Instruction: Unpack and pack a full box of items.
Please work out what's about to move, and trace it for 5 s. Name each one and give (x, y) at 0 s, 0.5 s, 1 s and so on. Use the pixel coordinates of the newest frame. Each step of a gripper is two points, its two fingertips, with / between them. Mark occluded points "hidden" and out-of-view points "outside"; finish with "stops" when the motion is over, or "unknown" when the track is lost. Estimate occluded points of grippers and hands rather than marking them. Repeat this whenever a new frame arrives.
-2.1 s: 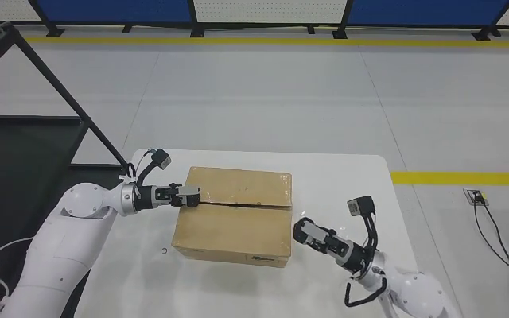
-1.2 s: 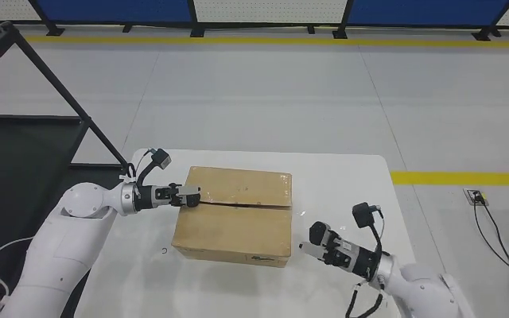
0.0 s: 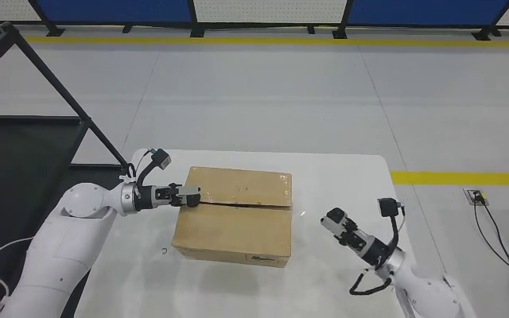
robot's right gripper: (322, 222)/(329, 214) (354, 212)/(325, 219) (354, 212)/(325, 219) (354, 212)/(325, 219) (354, 212)/(325, 219) (354, 212)/(325, 219) (352, 212)/(323, 219) (380, 213)/(327, 226) (399, 215)/(338, 225) (355, 200)/(340, 208) (342, 203)/(351, 211)

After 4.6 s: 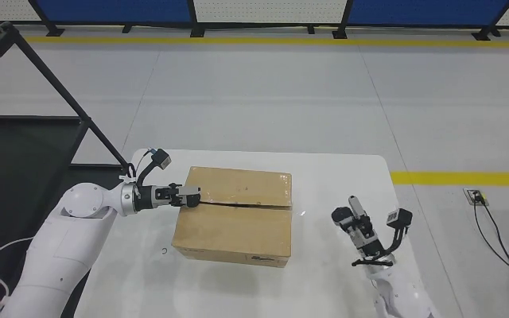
robot's right gripper: (354, 198)/(338, 210) (344, 202)/(352, 210) (335, 201)/(358, 207) (305, 213)/(343, 204) (296, 219)/(333, 204) (290, 222)/(324, 203) (286, 223)/(320, 202) (288, 215)/(324, 197) (304, 215)/(343, 201) (288, 220)/(324, 202) (283, 215)/(320, 198)

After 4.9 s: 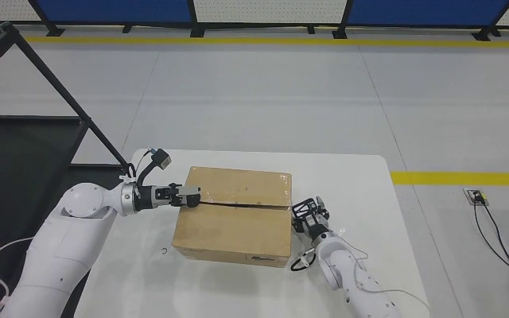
robot's right gripper: (283, 217)/(319, 199) (294, 211)/(333, 199) (308, 218)/(350, 208) (324, 224)/(366, 218) (331, 236)/(346, 222) (336, 230)/(345, 221) (326, 239)/(305, 233) (330, 223)/(302, 229) (333, 205)/(302, 228) (326, 199)/(294, 223) (341, 197)/(302, 211)

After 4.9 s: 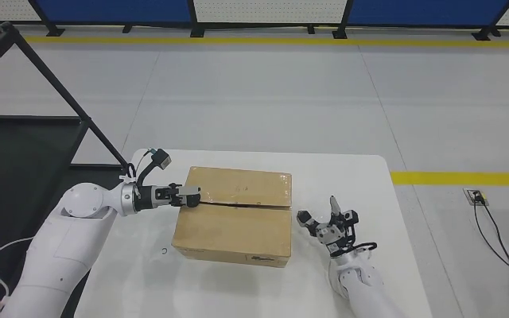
clear packing tape strip: (311, 219) (309, 218) (306, 217) (305, 216) (305, 215) (307, 214) (310, 213) (313, 211) (310, 214) (306, 215) (310, 207)
robot's right gripper: (335, 196)/(298, 213) (342, 197)/(303, 211) (326, 195)/(292, 214) (318, 195)/(291, 214) (325, 195)/(293, 210) (348, 195)/(308, 203) (371, 203)/(325, 205) (379, 218)/(332, 215) (346, 196)/(309, 212) (325, 192)/(297, 212) (344, 184)/(310, 199)

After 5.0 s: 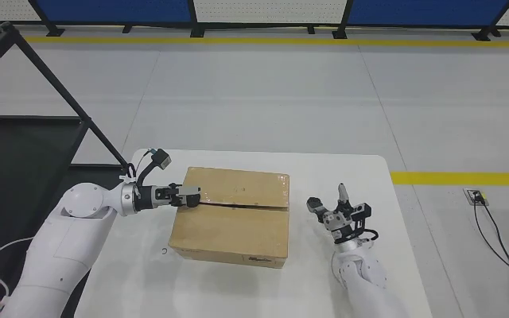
clear packing tape strip: (310, 207) (315, 211) (317, 217) (304, 206) (291, 196) (282, 189) (275, 187) (262, 185) (253, 184) (244, 186) (238, 190)
robot's left gripper: (198, 195)/(198, 188) (198, 195)/(198, 188) (198, 195)/(198, 188) (198, 195)/(198, 188) (198, 195)/(198, 188) (198, 195)/(198, 188) (198, 195)/(198, 188) (198, 195)/(198, 188) (195, 192)/(195, 184) (181, 194)/(182, 185) (177, 198)/(175, 190)
robot's right gripper: (344, 184)/(310, 199) (371, 194)/(330, 204) (394, 204)/(347, 209) (387, 192)/(338, 196) (358, 167)/(313, 178) (312, 153)/(279, 173) (303, 152)/(272, 173) (262, 136)/(244, 165) (238, 130)/(228, 160) (224, 130)/(220, 161) (202, 138)/(210, 169)

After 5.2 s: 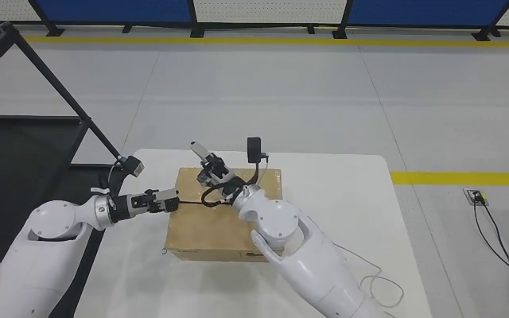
clear packing tape strip: (235, 192) (227, 196) (223, 198) stops
robot's left gripper: (177, 199)/(175, 191) (174, 201)/(171, 194) (172, 203)/(169, 197) (172, 205)/(169, 199) (174, 206)/(170, 201) (161, 203)/(154, 196) (157, 201)/(149, 192) (158, 195)/(145, 189) stops
robot's right gripper: (194, 142)/(205, 172) (179, 147)/(198, 175) (164, 153)/(192, 176) (160, 151)/(189, 174) (161, 152)/(188, 174) (145, 152)/(177, 175) (131, 142)/(166, 165) (172, 142)/(187, 156) stops

